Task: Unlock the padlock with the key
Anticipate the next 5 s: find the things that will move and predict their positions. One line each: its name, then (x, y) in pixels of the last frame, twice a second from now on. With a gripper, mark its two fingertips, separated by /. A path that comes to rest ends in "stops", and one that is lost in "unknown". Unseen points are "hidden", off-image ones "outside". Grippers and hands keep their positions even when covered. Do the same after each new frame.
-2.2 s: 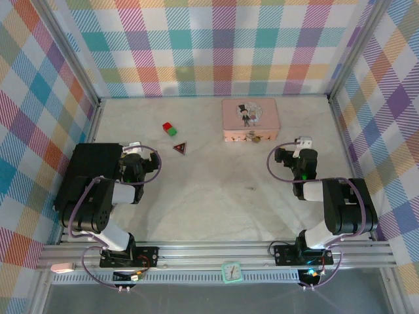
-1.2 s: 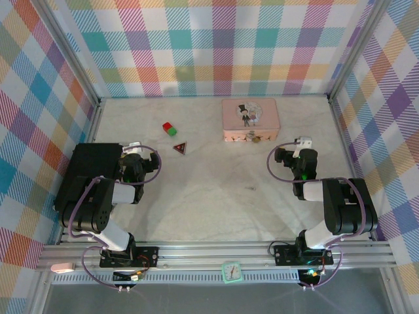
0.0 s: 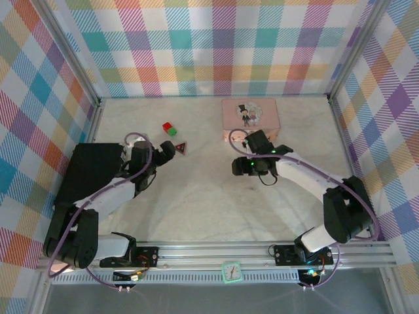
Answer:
pink tin box: (251, 120) (251, 120) (251, 120) (251, 120) (251, 120) (251, 120) (251, 120) (251, 120) (251, 120) (239, 120) (220, 122)
brass padlock: (255, 139) (255, 139) (255, 139) (255, 139) (255, 139) (255, 139) (255, 139) (255, 139) (255, 139) (245, 140) (228, 141)
small metal key: (250, 188) hidden hidden hidden (236, 171) (230, 168) (228, 165) (227, 164) hidden hidden hidden
robot's left gripper: (151, 156)/(169, 145) (173, 160)/(192, 152) (176, 157)/(195, 149) (179, 157)/(198, 150) (198, 159)/(214, 150) (222, 160)/(230, 157) (228, 160)/(228, 160) (221, 159)/(221, 159) (211, 155)/(211, 155) (198, 157)/(198, 157) (197, 156)/(197, 156)
robot's right gripper: (236, 170)/(250, 169) (247, 187)/(256, 186) (250, 186)/(258, 185) (255, 191)/(257, 191) (242, 179)/(242, 179) (231, 172)/(231, 172) (228, 170)/(229, 170) (239, 152)/(256, 160) (269, 111)/(287, 118) (257, 116)/(269, 121) (236, 124)/(247, 124)

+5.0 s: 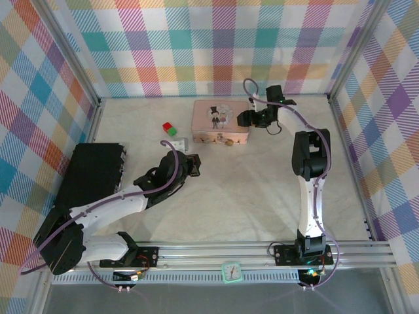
small metal key: hidden hidden (221, 155) (223, 154) (224, 154) (223, 154) (223, 155) (225, 154) (233, 156) (237, 158) (237, 160)
robot's left gripper: (197, 156)/(197, 156) (194, 154)/(194, 154) (210, 146)/(210, 146) (222, 148)/(222, 148) (223, 147)/(223, 147) (224, 148)/(224, 148) (223, 147)/(223, 147) (201, 145)/(213, 142) (213, 149)/(228, 146) (214, 144)/(229, 141) (218, 144)/(224, 143)
robot's right gripper: (237, 124)/(248, 124) (244, 118)/(262, 117) (235, 152)/(242, 153) (229, 154)/(231, 155) (226, 154)/(227, 154) (224, 155)/(225, 155) (223, 154)/(223, 154) (228, 155)/(228, 155) (237, 157)/(237, 157) (241, 161)/(241, 161) (241, 161)/(241, 161)

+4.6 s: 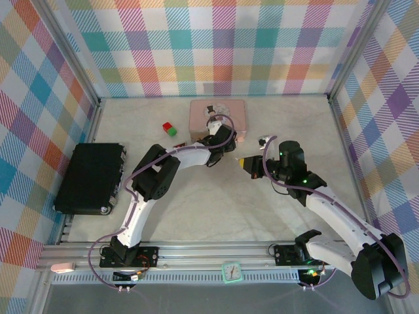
pink tin box: (217, 121) (227, 124) (225, 127) (226, 128) (227, 127) (225, 127) (224, 128) (223, 129) (230, 132) (232, 132) (230, 127)
small metal key: (237, 159) (236, 161) (235, 162) (235, 160) (236, 160) (236, 159) (236, 159) (236, 159) (238, 159) (244, 161) (251, 165)
robot's left gripper: (215, 143)/(228, 140) (215, 147)/(221, 146) (203, 153)/(217, 151) (208, 152)/(221, 150) (216, 150)/(223, 149) (212, 151)/(220, 150) (209, 151)/(215, 150) (214, 154)/(217, 153) (239, 158)/(242, 157) (235, 159)/(237, 158) (240, 151)/(241, 150)
robot's right gripper: (241, 161)/(241, 161) (240, 162)/(240, 162) (239, 163)/(239, 163) (238, 161)/(239, 161) (239, 161)/(239, 161) (239, 161)/(239, 161) (239, 161)/(239, 161) (240, 161)/(240, 161) (241, 161)/(241, 161) (247, 160)/(247, 160) (254, 167)/(254, 167)

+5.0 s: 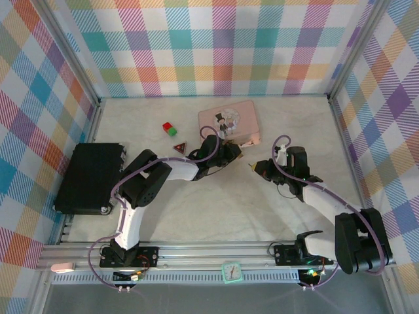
small metal key: (251, 165) (248, 162) (246, 158) (246, 157) (246, 157) (245, 156) (247, 156) (247, 160) (247, 161) (245, 158) (243, 156)
robot's right gripper: (253, 167)/(253, 167) (251, 164)/(251, 164) (249, 160)/(249, 160) (247, 159)/(247, 159) (248, 159)/(248, 159) (249, 158)/(249, 158) (250, 158)/(250, 158) (250, 158)/(250, 158) (250, 163)/(250, 163) (247, 159)/(247, 159) (244, 156)/(244, 156)

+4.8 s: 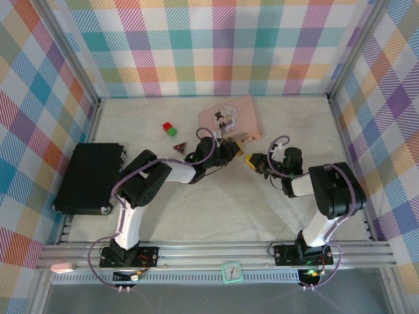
pink tin box: (230, 121) (227, 121) (225, 121) stops
small metal key: (244, 157) (242, 156) (241, 154) (242, 152) (240, 152) (238, 150) (237, 150) (239, 152) (240, 151) (240, 152) (236, 150)
robot's left gripper: (240, 149)/(241, 148) (237, 146)/(238, 145) stops
robot's right gripper: (246, 158)/(246, 158) (242, 155)/(242, 155) (242, 155)/(242, 155) (243, 153)/(243, 153) (242, 153)/(242, 153) (240, 151)/(240, 151) (239, 152)/(239, 152) (241, 152)/(241, 152) (242, 152)/(242, 152) (243, 153)/(243, 153) (238, 151)/(238, 151)

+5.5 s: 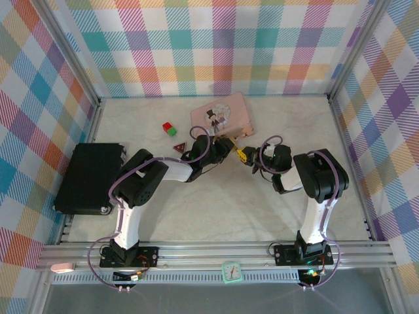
pink tin box: (223, 120) (228, 113) (227, 116) (224, 122) (228, 125) (240, 129) stops
brass padlock: (233, 147) (236, 137) (235, 138) (233, 143) (235, 147) (242, 155) (240, 160) hidden hidden hidden hidden
small metal key: (236, 150) (239, 140) (238, 141) (236, 146) (239, 151) (246, 159) (242, 166) hidden hidden hidden hidden
robot's left gripper: (234, 145)/(235, 144) (237, 134)/(238, 133) (237, 132)/(237, 131) (232, 140)/(233, 139) (235, 145)/(236, 144) (244, 152)/(245, 151) (240, 159)/(245, 156) (218, 151)/(226, 146) (202, 152)/(209, 145) stops
robot's right gripper: (238, 150)/(238, 150) (241, 140)/(241, 140) (240, 140)/(240, 140) (237, 146)/(237, 146) (238, 150)/(237, 157) (250, 149)/(255, 158) (259, 162)/(270, 168) (242, 163)/(255, 164) (232, 166)/(244, 163) (232, 163)/(241, 159) (235, 164)/(242, 162)

